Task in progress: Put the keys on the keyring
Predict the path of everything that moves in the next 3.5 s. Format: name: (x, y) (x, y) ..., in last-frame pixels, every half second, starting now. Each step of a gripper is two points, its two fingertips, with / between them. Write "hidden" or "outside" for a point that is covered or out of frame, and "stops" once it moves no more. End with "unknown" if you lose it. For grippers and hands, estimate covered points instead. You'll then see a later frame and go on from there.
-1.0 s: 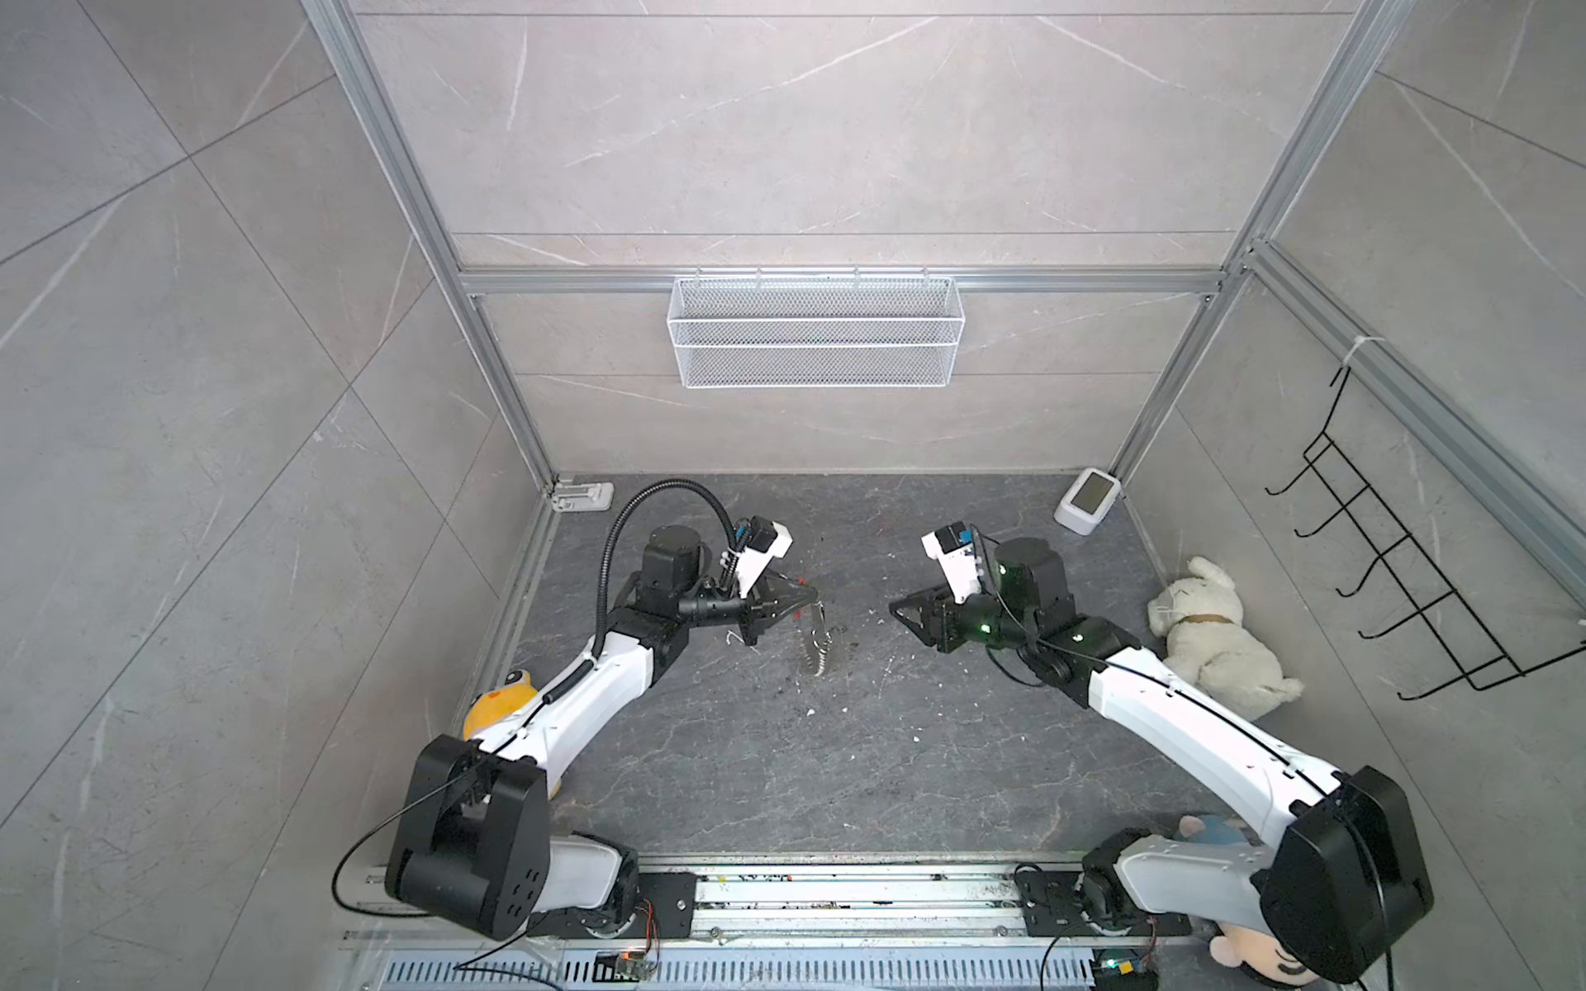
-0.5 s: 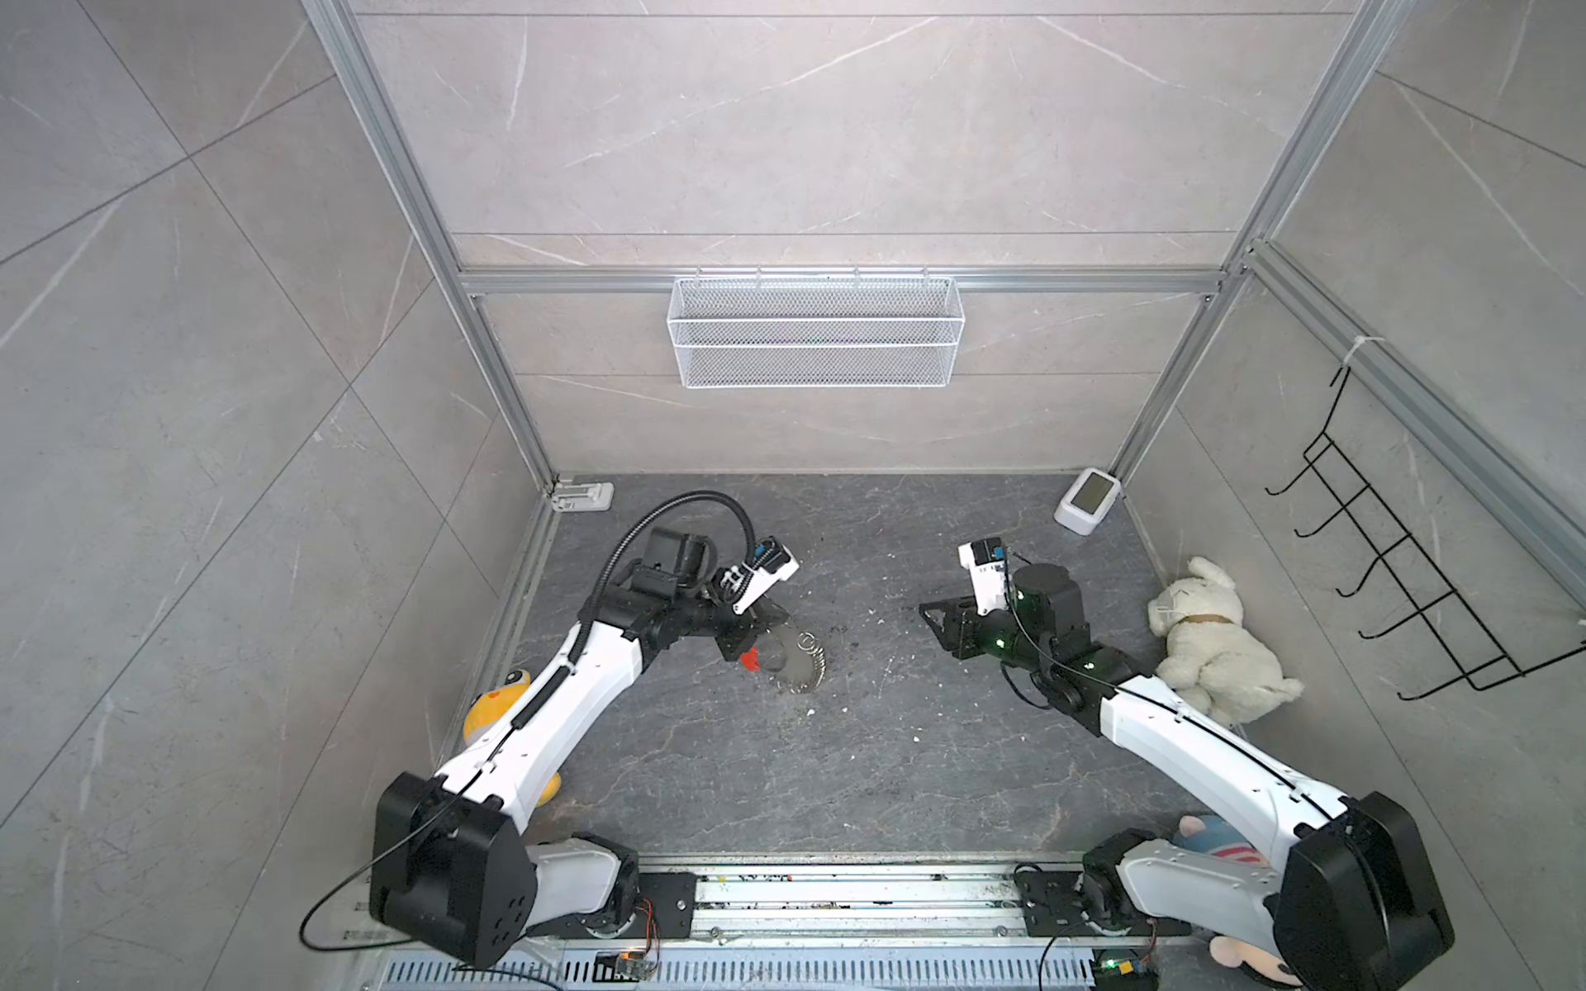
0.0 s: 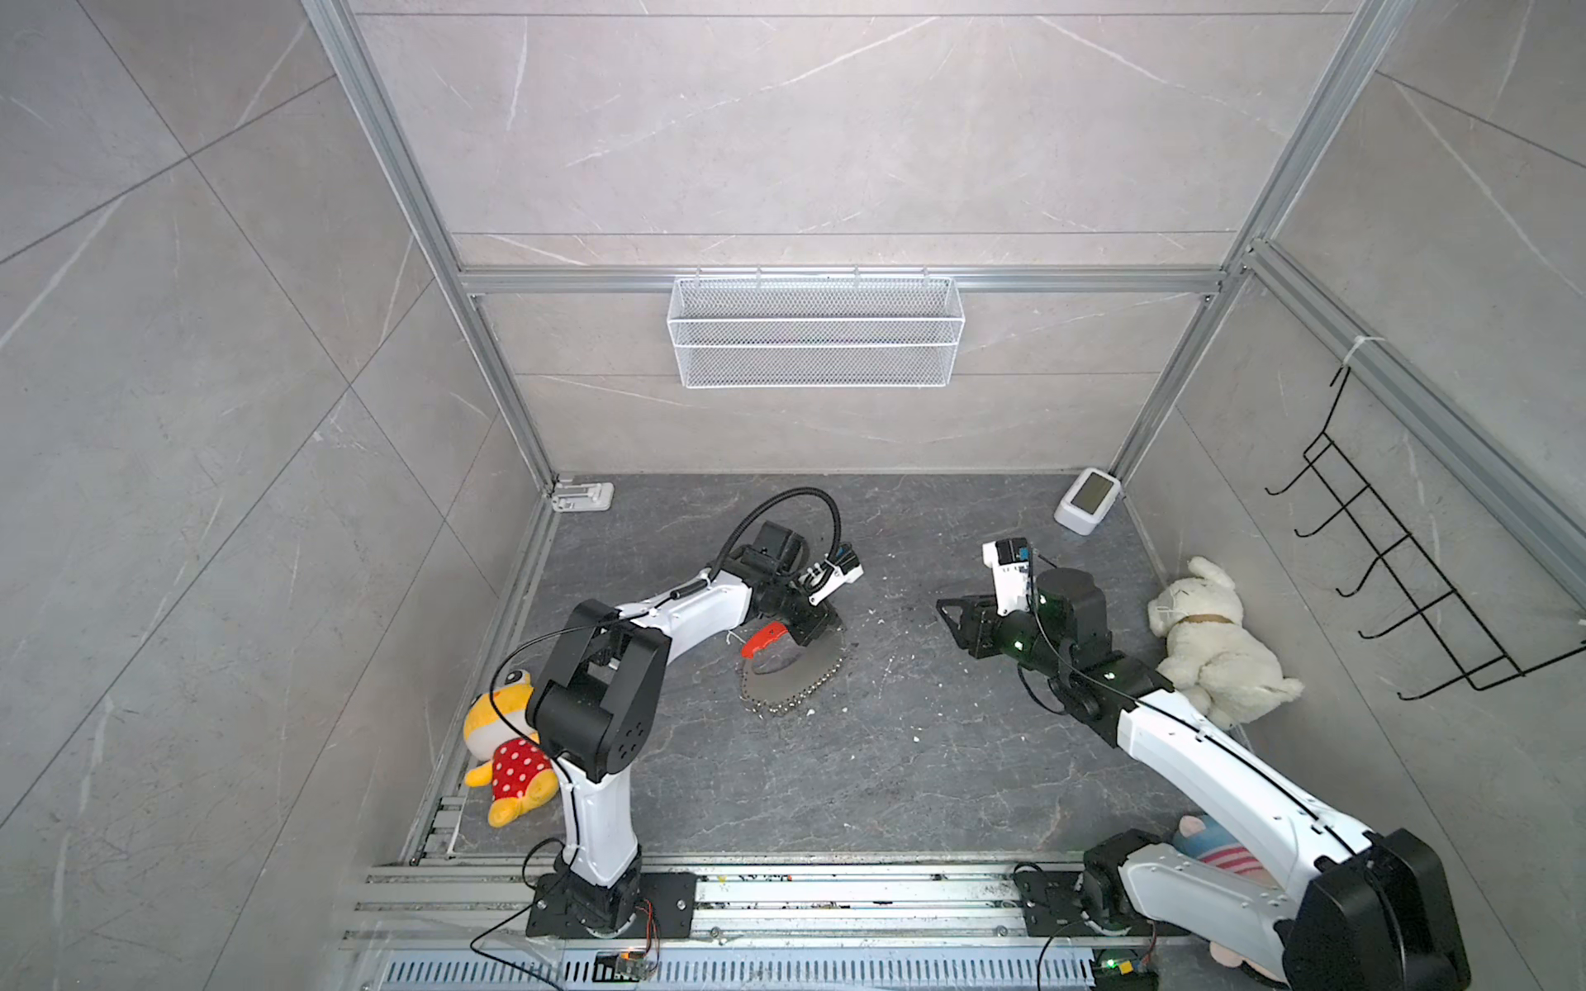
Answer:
robot's left gripper: (839, 624)/(839, 624) (828, 596)/(861, 628) (725, 588)/(776, 619) (647, 610)/(706, 624) (624, 617)/(684, 624) (600, 638)/(658, 634) stops
robot's right gripper: (939, 604)/(960, 601) (970, 602)/(1023, 607) (1035, 596)/(1100, 610) (1028, 591)/(1092, 602) (1020, 608)/(1082, 618) (1000, 610)/(1059, 612) stops

